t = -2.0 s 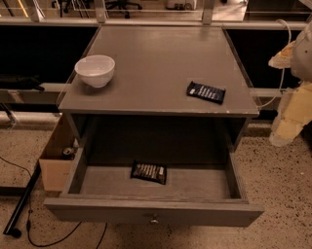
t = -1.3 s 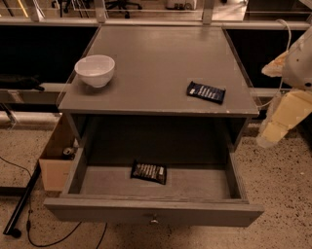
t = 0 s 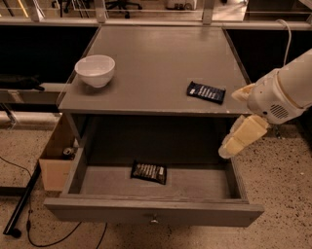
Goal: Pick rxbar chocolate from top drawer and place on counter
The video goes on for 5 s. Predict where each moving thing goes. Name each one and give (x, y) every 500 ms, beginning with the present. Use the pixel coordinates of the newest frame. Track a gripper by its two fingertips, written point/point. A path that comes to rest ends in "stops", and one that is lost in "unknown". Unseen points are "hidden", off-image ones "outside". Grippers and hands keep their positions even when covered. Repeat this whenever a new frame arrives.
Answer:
robot gripper with yellow fingers: (222, 155)/(233, 95) (201, 155)/(221, 103) (193, 159)/(217, 109) (193, 170)/(218, 118) (190, 187)/(215, 134) (177, 181)/(201, 136) (170, 179)/(192, 138) (166, 186)/(187, 145) (161, 193)/(183, 152) (155, 186)/(176, 146) (149, 175)/(169, 138)

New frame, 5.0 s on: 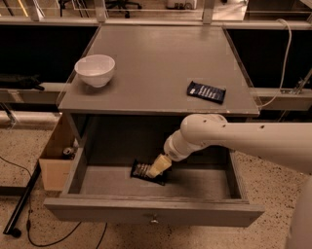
robot gripper with yellow fingers: (149, 175)/(169, 138) (153, 181)/(174, 144) (150, 186)/(170, 147) (148, 191)/(168, 151) (148, 193)/(168, 151) (149, 193)/(168, 151) (150, 190)/(166, 153) (153, 181)/(163, 158) (155, 177)/(162, 162) (156, 174)/(160, 166) (157, 173)/(160, 167)

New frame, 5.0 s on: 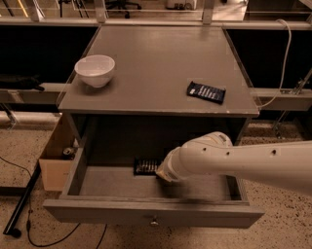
black rxbar chocolate bar: (151, 167) (151, 167) (151, 167) (151, 167) (151, 167) (151, 167) (151, 167) (152, 167) (153, 164) (154, 162) (155, 161)
robot gripper with yellow fingers: (157, 173)/(160, 167) (154, 180)/(163, 160) (151, 188)/(166, 154) (149, 195)/(169, 151) (149, 195)/(167, 150) (148, 191)/(163, 149) (145, 180)/(156, 145) (146, 174)/(154, 151) (146, 171)/(153, 154) (147, 168)/(152, 158) (149, 167)/(153, 160)

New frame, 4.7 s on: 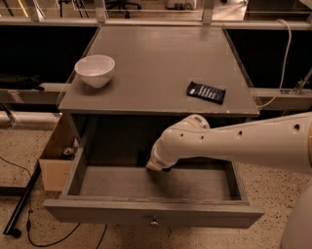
robot gripper with yellow fingers: (148, 167)/(152, 159) (150, 168)/(154, 161) (153, 169)/(156, 162) (155, 169)/(157, 163) (155, 175)/(163, 156) (156, 184)/(174, 144) (158, 184)/(177, 139) (156, 181)/(173, 138) (150, 178)/(166, 139) (151, 171)/(162, 145) (152, 164)/(159, 149)

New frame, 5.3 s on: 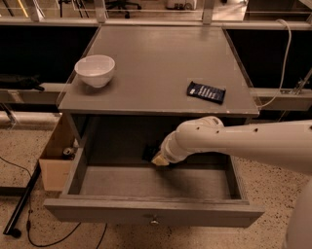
black rxbar chocolate bar: (159, 157) (160, 158) (165, 165) (165, 172) stops
robot gripper with yellow fingers: (153, 162)/(158, 151) (153, 164)/(159, 153) (157, 165)/(162, 158) (159, 168)/(163, 162) (158, 168)/(162, 162) (156, 172)/(163, 159) (153, 185)/(168, 150) (154, 190)/(174, 144) (159, 190)/(178, 145) (159, 188)/(176, 145) (157, 189)/(174, 147)

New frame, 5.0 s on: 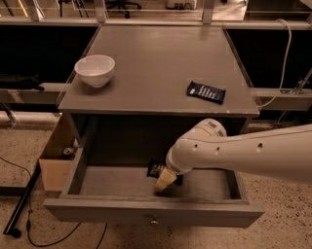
black rxbar chocolate bar: (165, 172) (165, 172) (165, 172) (160, 177) (158, 178) (158, 177) (158, 177) (156, 162) (154, 152) (158, 178) (158, 178)
robot gripper with yellow fingers: (157, 189)/(174, 147) (154, 194)/(169, 153) (155, 193)/(168, 155) (155, 191)/(165, 165) (155, 190)/(163, 169) (156, 188)/(163, 169) (156, 187)/(162, 170) (154, 165)/(158, 155) (151, 152)/(154, 145) (147, 143)/(149, 138) (145, 138)/(147, 133)

